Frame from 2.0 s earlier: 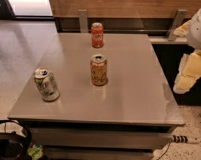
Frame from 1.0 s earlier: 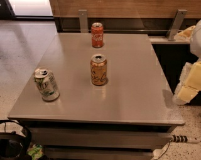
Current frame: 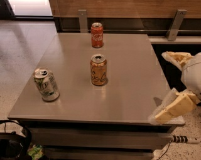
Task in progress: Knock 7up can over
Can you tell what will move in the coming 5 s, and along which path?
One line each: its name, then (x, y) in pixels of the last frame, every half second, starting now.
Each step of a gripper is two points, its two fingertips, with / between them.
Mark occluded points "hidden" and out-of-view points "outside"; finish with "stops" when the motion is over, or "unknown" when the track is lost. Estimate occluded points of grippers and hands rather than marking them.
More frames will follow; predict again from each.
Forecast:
robot gripper with yellow fingers: (150, 121)/(162, 54) (136, 123)/(150, 59) (122, 126)/(139, 63) (110, 130)/(129, 68) (101, 137)/(122, 75) (89, 140)/(111, 77) (76, 141)/(100, 78) (66, 139)/(92, 76) (60, 133)/(86, 73) (58, 125)/(84, 72) (44, 128)/(73, 75)

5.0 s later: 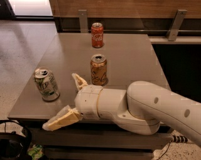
white and green 7up can: (46, 84) (46, 84) (46, 84) (46, 84) (46, 84) (46, 84) (46, 84) (46, 84) (47, 83) (54, 80) (62, 76)
robot gripper with yellow fingers: (44, 128)/(73, 75) (41, 124)/(71, 73) (39, 117)/(68, 71) (37, 109)/(68, 68) (33, 107)/(64, 66) (30, 102)/(57, 66) (33, 89)/(48, 72) (33, 89)/(47, 72) (34, 89)/(48, 71) (41, 86)/(55, 68) (50, 82)/(63, 63)

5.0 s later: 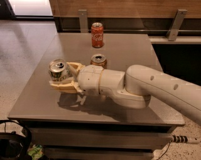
white and green 7up can: (62, 76) (61, 74) (60, 72) (61, 73) (62, 75) (63, 76) (64, 78) (65, 82) (66, 86) (66, 90) (62, 90)
robot gripper with yellow fingers: (50, 82)/(63, 63) (49, 82)/(62, 61) (48, 81)/(61, 58) (49, 83)/(61, 60) (51, 85)/(62, 62) (53, 87)/(63, 64) (55, 89)/(64, 67) (56, 93)/(65, 71) (57, 97)/(65, 77) (58, 101)/(65, 82) (56, 101)/(62, 83)

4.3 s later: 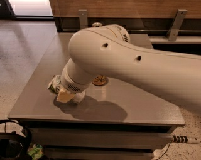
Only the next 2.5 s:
white and green 7up can: (67, 89) (63, 90) (60, 91) (58, 91) stops
robot gripper with yellow fingers: (58, 100)/(66, 81) (56, 101)/(63, 83) (54, 102)/(60, 85) (53, 102)/(58, 86) stops

